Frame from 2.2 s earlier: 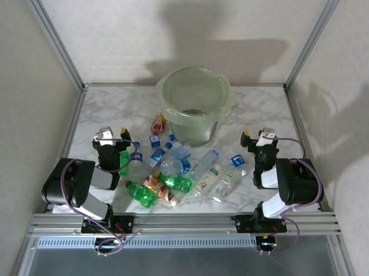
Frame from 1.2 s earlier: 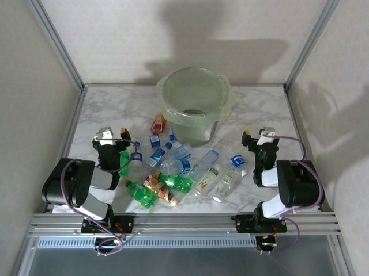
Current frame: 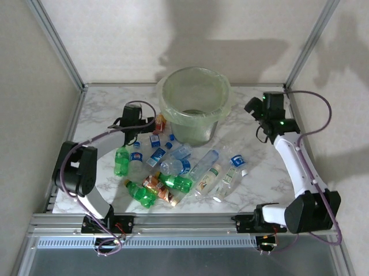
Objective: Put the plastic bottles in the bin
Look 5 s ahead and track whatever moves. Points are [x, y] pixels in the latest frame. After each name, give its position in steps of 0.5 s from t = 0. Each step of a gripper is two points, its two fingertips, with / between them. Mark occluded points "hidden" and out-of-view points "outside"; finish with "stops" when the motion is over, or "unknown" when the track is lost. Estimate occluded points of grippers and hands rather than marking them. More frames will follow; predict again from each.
robot's left gripper: [133, 124]/[151, 122] [146, 125]/[163, 125] [146, 127]/[162, 127] [146, 127]/[160, 127] [137, 107]/[152, 102] [149, 111]/[161, 106] [146, 120]/[159, 115] [153, 126]/[167, 122] [148, 128]/[161, 125] [146, 125]/[161, 122] [148, 111]/[164, 109]
robot's right gripper: [253, 106]/[270, 120] [256, 111]/[269, 124] [256, 111]/[269, 124] [258, 110]/[271, 123] [258, 110]/[272, 124] [256, 113]/[270, 126] [253, 113]/[267, 126] [251, 115]/[265, 127] [251, 116]/[265, 129] [251, 117]/[265, 129] [247, 117]/[262, 130]

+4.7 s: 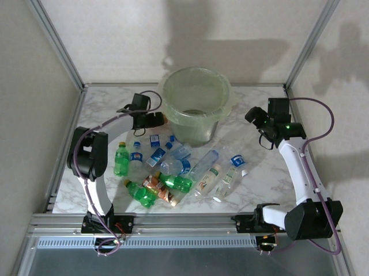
bottle with red and gold label: [159, 121] [159, 125] [157, 124] [154, 124] [154, 123] [141, 92] [180, 72] [192, 107] hidden hidden hidden
robot's left gripper: [144, 124]/[160, 121] [149, 113]/[165, 112] [151, 124]/[166, 124] [151, 127]/[164, 127] [150, 126]/[160, 126] [136, 101]/[149, 99] [172, 71]/[186, 69] [183, 90]/[202, 89] [170, 89]/[191, 86] [158, 90]/[174, 81] [152, 100]/[166, 91]
robot's right gripper: [251, 116]/[265, 129] [247, 117]/[261, 129] [243, 114]/[258, 126] [242, 113]/[257, 125] [242, 113]/[257, 125] [242, 109]/[258, 121] [243, 106]/[258, 118] [244, 113]/[259, 125] [230, 134]/[246, 145] [233, 163]/[251, 173] [226, 170]/[242, 179]

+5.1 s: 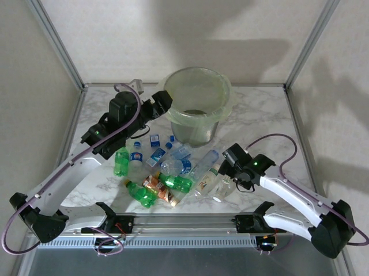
clear bottle with green cap: [226, 183] [226, 183] [226, 183] [225, 176] [228, 150] [225, 126] [205, 98] [194, 99] [190, 106] [195, 108] [193, 114]
robot's left gripper: [154, 103]/[169, 95] [156, 106]/[172, 101] [159, 105]/[176, 101] [159, 101]/[176, 97] [154, 97]/[171, 92] [147, 94]/[164, 88] [142, 93]/[158, 86] [137, 95]/[154, 87] [123, 104]/[140, 95] [122, 128]/[138, 119] [133, 124]/[146, 114]
robot's right gripper: [225, 171]/[241, 180] [220, 175]/[237, 184] [220, 177]/[235, 185] [221, 177]/[233, 183] [225, 158]/[236, 164] [224, 112]/[236, 118] [204, 83]/[218, 88] [191, 81]/[209, 86] [193, 84]/[212, 89] [201, 119]/[220, 123] [224, 147]/[245, 154]

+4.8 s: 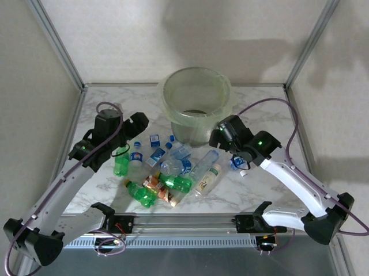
blue-label bottle with white cap: [236, 160] [236, 160] [235, 160] [234, 159] [235, 158] [236, 155] [233, 141] [223, 109] [211, 92] [199, 110] hidden
robot's left gripper: [131, 127]/[144, 118] [133, 118]/[146, 109] [135, 117]/[147, 107] [135, 116]/[148, 107] [137, 117]/[149, 107] [137, 116]/[149, 107] [138, 114]/[151, 104] [137, 111]/[150, 102] [131, 114]/[145, 104] [116, 125]/[133, 115] [110, 149]/[125, 139]
robot's right gripper: [216, 138]/[238, 144] [228, 149]/[248, 156] [225, 154]/[245, 159] [224, 156]/[242, 160] [227, 161]/[242, 164] [230, 160]/[243, 163] [235, 140]/[248, 145] [227, 82]/[241, 89] [205, 84]/[221, 90] [201, 84]/[220, 91] [196, 108]/[215, 113]

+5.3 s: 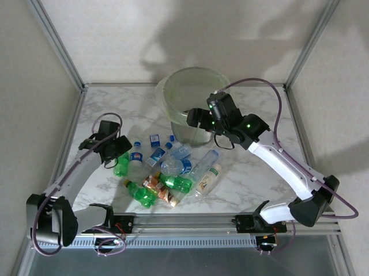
green bottle with yellow cap: [122, 160] [122, 160] [122, 161] [122, 162] [121, 160] [120, 147] [135, 109] [159, 104] [164, 103] [166, 102] [175, 97]
robot's left gripper: [111, 155]/[125, 145] [114, 157]/[127, 148] [113, 162]/[126, 154] [113, 162]/[126, 154] [113, 164]/[125, 156] [112, 146]/[123, 138] [136, 105]/[141, 94] [163, 101]/[165, 90] [169, 100]/[170, 89] [174, 100]/[174, 90] [176, 102]/[177, 89]
robot's right gripper: [191, 117]/[210, 121] [193, 120]/[210, 125] [196, 124]/[213, 129] [199, 125]/[216, 131] [199, 127]/[216, 133] [191, 131]/[209, 135] [154, 135]/[175, 131] [151, 130]/[174, 126] [154, 127]/[175, 125] [159, 123]/[175, 122] [162, 122]/[175, 121]

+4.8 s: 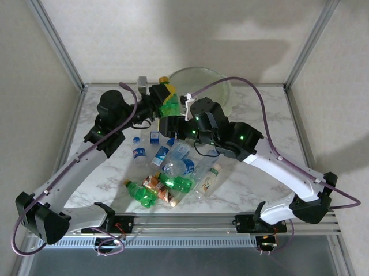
green bottle with yellow cap: [169, 103] [183, 87] [191, 75] [196, 97] [198, 104] stops
robot's left gripper: [175, 101]/[176, 91] [173, 96]/[176, 82] [131, 80]/[139, 67] [133, 92]/[145, 80] [132, 101]/[145, 92] [142, 106]/[155, 98] [143, 111]/[155, 102] stops
robot's right gripper: [160, 123]/[174, 122] [167, 118]/[180, 118] [180, 92]/[194, 95] [181, 86]/[201, 91] [181, 92]/[202, 96] [181, 130]/[202, 129] [189, 158]/[210, 160] [201, 174]/[223, 180] [200, 174]/[220, 181] [200, 184]/[218, 190] [205, 187]/[217, 192]

